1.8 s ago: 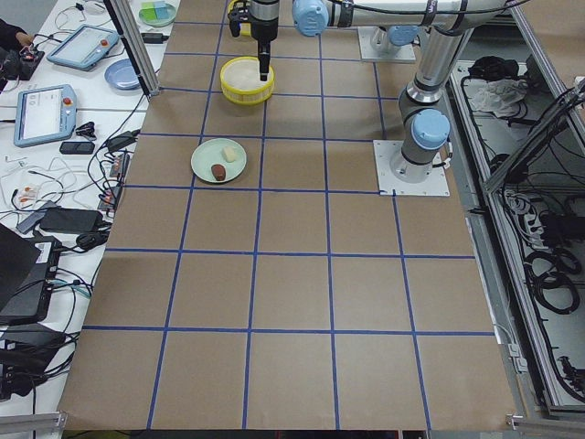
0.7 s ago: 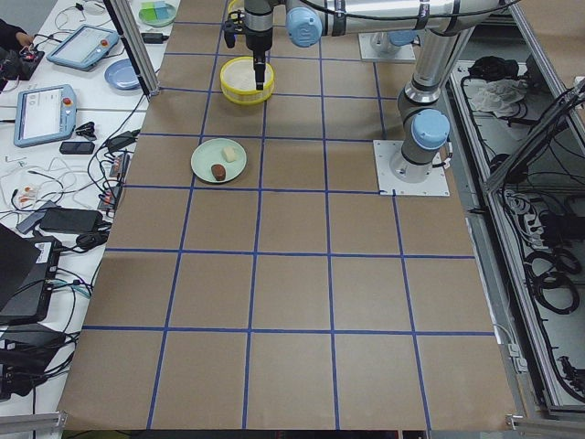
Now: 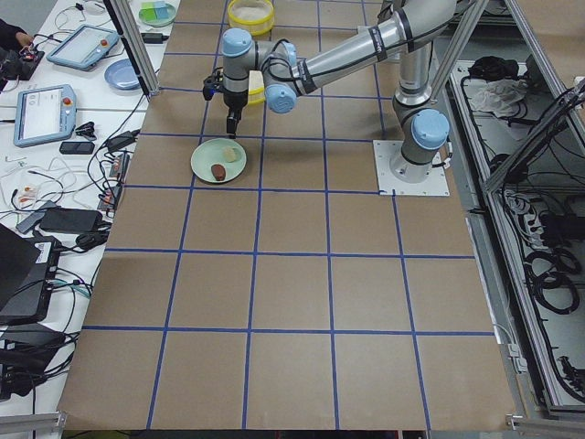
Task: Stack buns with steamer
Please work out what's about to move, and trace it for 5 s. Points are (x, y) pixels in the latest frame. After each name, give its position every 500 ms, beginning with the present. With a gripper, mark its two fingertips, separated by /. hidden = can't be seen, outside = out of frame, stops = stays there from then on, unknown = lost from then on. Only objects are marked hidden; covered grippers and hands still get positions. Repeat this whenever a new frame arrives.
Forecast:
white bun: (229, 154) (229, 154) (229, 154) (228, 153) (225, 153) (217, 122) (218, 93) (233, 84) hidden hidden hidden
robot's left gripper: (234, 138)/(238, 120) (228, 150)/(235, 133) (225, 159)/(231, 142) (226, 159)/(230, 150) (226, 154)/(226, 153) (210, 124)/(210, 123) (217, 83)/(216, 82) (232, 74)/(231, 73) (246, 84)/(240, 75) (240, 82)/(229, 63) (223, 113)/(221, 94)

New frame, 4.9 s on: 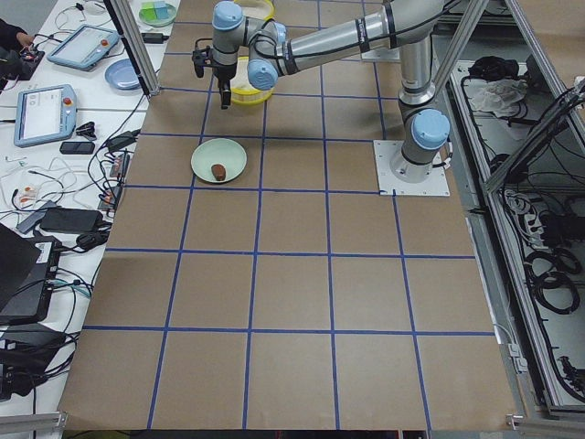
brown bun: (218, 172) (218, 172) (218, 172) (219, 172) (219, 172) (215, 168) (220, 153) (230, 132) (239, 114) stops
yellow steamer basket: (250, 16) (250, 16) (250, 16) (250, 16) (250, 15) (249, 13) (246, 20) (241, 33) (238, 46) (247, 63) (247, 64)
robot's left gripper: (225, 107)/(221, 88) (216, 145)/(223, 128) (207, 166)/(219, 151) (213, 174)/(225, 160) (215, 176)/(224, 168) (215, 171)/(216, 168) (214, 153)/(214, 150) (228, 123)/(227, 121) (240, 115)/(239, 113) stops
robot's right gripper: outside outside outside (251, 5)/outside (253, 6)/(253, 2) (252, 1)/outside outside (245, 6)/(246, 5) (253, 35)/(254, 34) (263, 50)/(264, 49) (263, 51)/(263, 50)

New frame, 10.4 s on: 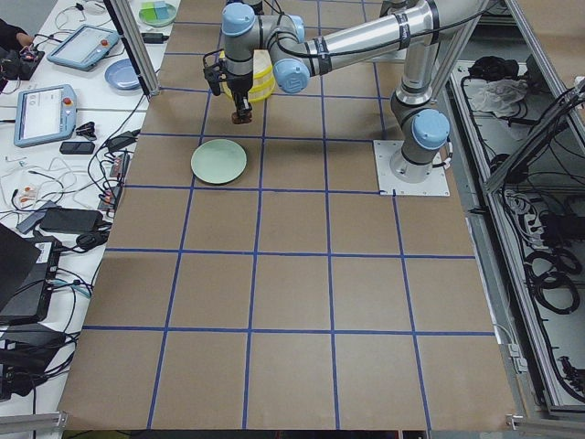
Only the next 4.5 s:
brown bun: (241, 118) (239, 111) (234, 83) (235, 64) (239, 50) (237, 52) stops
robot's left gripper: (241, 119)/(241, 117) (239, 114)/(238, 112) (233, 87)/(232, 85) (234, 58)/(233, 56) (244, 59)/(239, 49) (248, 62)/(239, 41) (250, 65)/(241, 45) (243, 69)/(236, 49) (241, 84)/(239, 66) (257, 93)/(254, 75)
robot's right gripper: (255, 50)/(260, 43) (257, 17)/(265, 6) outside outside stops

